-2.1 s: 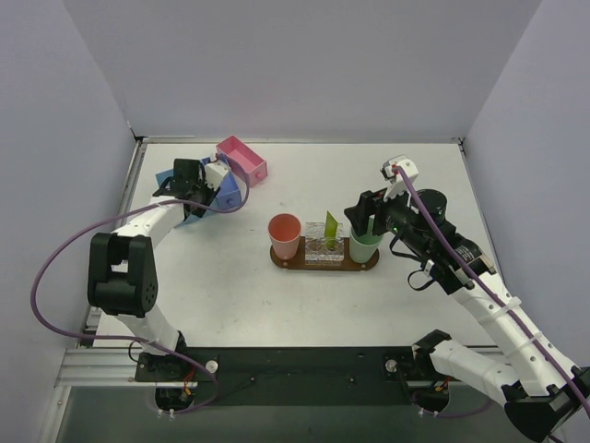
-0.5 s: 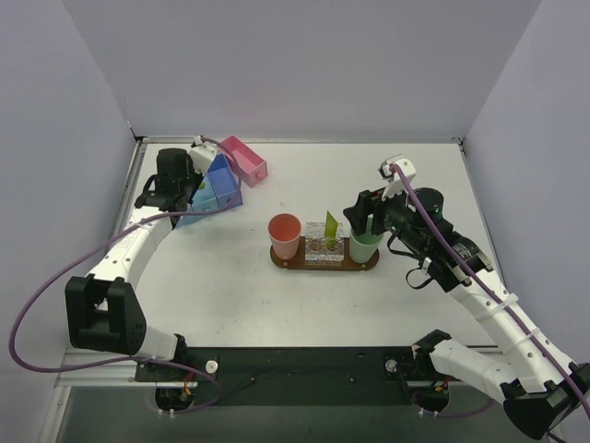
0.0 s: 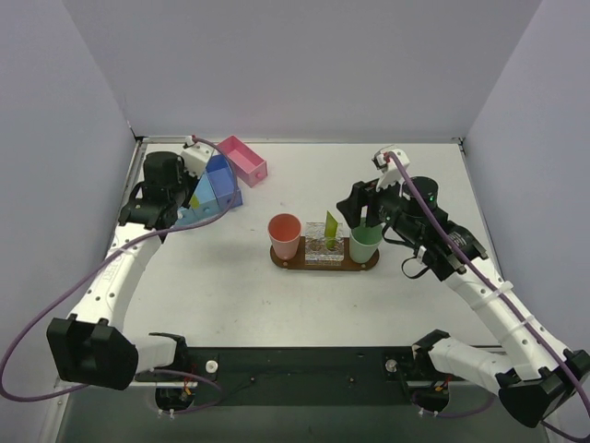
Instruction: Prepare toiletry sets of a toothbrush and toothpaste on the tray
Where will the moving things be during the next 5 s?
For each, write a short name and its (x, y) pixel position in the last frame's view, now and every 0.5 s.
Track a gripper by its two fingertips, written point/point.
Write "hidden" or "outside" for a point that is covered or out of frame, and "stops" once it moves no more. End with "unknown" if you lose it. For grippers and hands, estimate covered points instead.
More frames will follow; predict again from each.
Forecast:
green toothpaste tube: (193, 197) (190, 227) (192, 246) (196, 247) (196, 247) (199, 247) (203, 246) (216, 236) (238, 223) (254, 234) (256, 236)
robot's left gripper: (182, 185)/(182, 185) (183, 186)/(183, 186) (177, 226)/(190, 228) (177, 244)/(195, 243) (184, 252)/(205, 252) (192, 254)/(205, 255) (200, 254)/(209, 255) (213, 243)/(220, 246) (233, 236)/(239, 242) (248, 244)/(254, 251) (249, 245)/(255, 252)
robot's right gripper: (338, 204)/(360, 195) (309, 208)/(329, 196) (300, 216)/(318, 203) (314, 220)/(334, 205) (321, 217)/(342, 203) (322, 216)/(343, 203) (323, 216)/(344, 202) (326, 215)/(347, 202) (298, 204)/(316, 193) (275, 222)/(288, 213) (268, 227)/(275, 222)

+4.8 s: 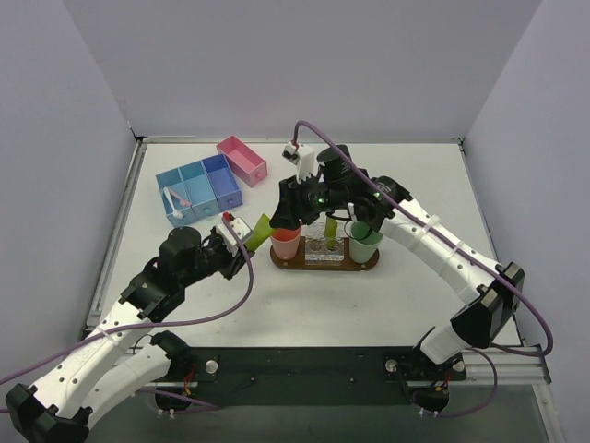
green toothpaste tube: (255, 235) (256, 236) (278, 226) (301, 216) (319, 209) (322, 215) (322, 216) (321, 218) (319, 220) (317, 223) (316, 227)
robot's left gripper: (249, 244)/(254, 251) (249, 245)/(255, 252) (242, 235)/(260, 257) (233, 221)/(256, 240) (203, 200)/(230, 209) stops
robot's right gripper: (271, 224)/(280, 217) (264, 228)/(269, 225) (264, 226)/(266, 225) (288, 211)/(290, 209) (329, 202)/(332, 201) (323, 208)/(325, 206) (322, 209)/(325, 207) (320, 211)/(323, 209) (318, 212)/(320, 210) (314, 214)/(317, 212) (313, 214)/(316, 212)

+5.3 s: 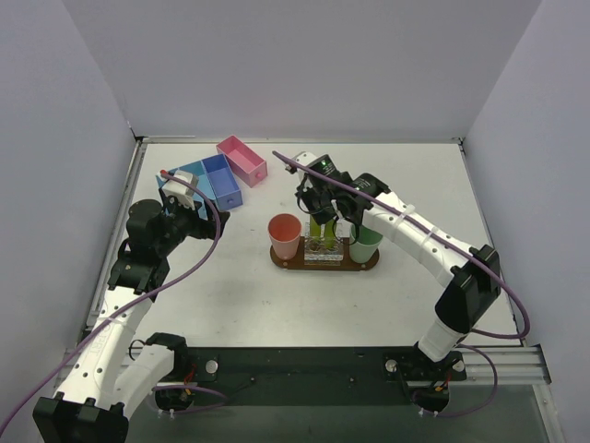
white toothbrush: hidden hidden hidden hidden hidden hidden (171, 203) (170, 201) (167, 198) (165, 196) (186, 189)
robot's left gripper: (201, 203)/(228, 212) (201, 203)/(228, 212) (201, 203)/(228, 212) (201, 203)/(228, 212) (201, 203)/(228, 212) (189, 208)/(217, 211) (157, 223)/(176, 215) (162, 223)/(179, 215) (171, 221)/(179, 217) (168, 214)/(172, 212) (165, 220)/(170, 218)
robot's right gripper: (313, 216)/(315, 214) (313, 219)/(315, 217) (313, 220)/(315, 218) (311, 220)/(316, 216) (309, 217)/(320, 209) (313, 209)/(328, 198) (335, 206)/(352, 198) (331, 205)/(348, 197) stops

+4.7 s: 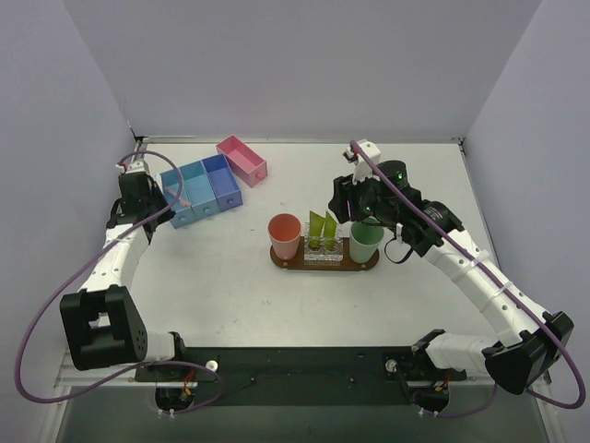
white toothbrush: (164, 195) (197, 187) (235, 190) (264, 197) (276, 201) (270, 198) (277, 192) (289, 215) (290, 226) (289, 230) (280, 221)
robot's left gripper: (164, 212)/(169, 210) (182, 218)/(188, 217) (224, 223)/(229, 224) (253, 232)/(258, 233) (263, 235)/(268, 237) (268, 235)/(272, 237) (263, 231)/(284, 244) (257, 197)/(277, 205) (280, 200)/(289, 205) (286, 199)/(286, 199) (270, 193)/(270, 193)
robot's right gripper: (330, 204)/(347, 196) (322, 205)/(339, 197) (281, 214)/(299, 206) (264, 203)/(282, 199) (261, 208)/(275, 206) (264, 207)/(267, 207) (268, 203)/(271, 202) (287, 227)/(289, 225) (286, 245)/(288, 243) (285, 246)/(293, 237) (294, 244)/(311, 231)

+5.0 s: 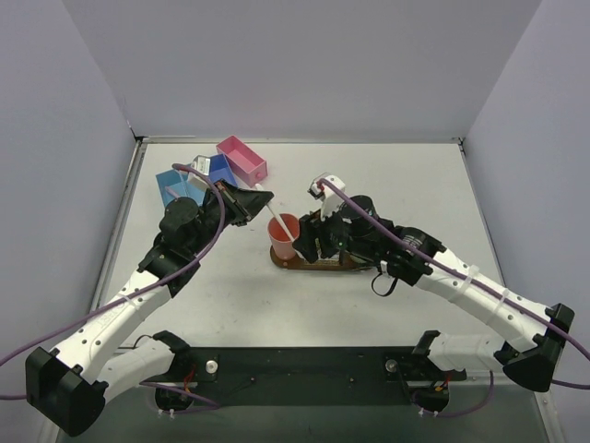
white toothbrush: (280, 221) (277, 221) (275, 221) (275, 221) (285, 219) (314, 234) (345, 262) (351, 267) stops
robot's left gripper: (270, 193)/(270, 193) (267, 194)/(267, 194) (266, 194)/(266, 194) (265, 194)/(265, 194) (258, 200)/(273, 196) (209, 176)/(232, 177) (209, 184)/(232, 187) (211, 186)/(235, 190) (214, 187)/(238, 192) stops
robot's right gripper: (293, 244)/(311, 231) (292, 253)/(308, 240) (292, 254)/(304, 243) (292, 251)/(297, 246) (295, 250)/(300, 245) (336, 264)/(341, 260) (363, 295)/(369, 291) (366, 293)/(372, 290) (363, 293)/(369, 290) stops

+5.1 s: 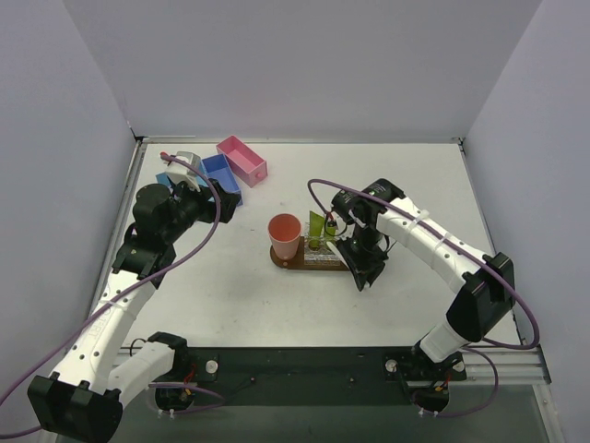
white toothbrush: (348, 266) (345, 262) (342, 260) (340, 258) (339, 258) (339, 257) (338, 256) hidden hidden hidden hidden
robot's right gripper: (360, 289)/(367, 286) (357, 286)/(363, 284) (353, 283)/(359, 281) (351, 281)/(358, 278) (349, 280)/(362, 274) (347, 280)/(362, 272) (350, 283)/(366, 272) (349, 284)/(363, 273) (351, 282)/(359, 275) stops

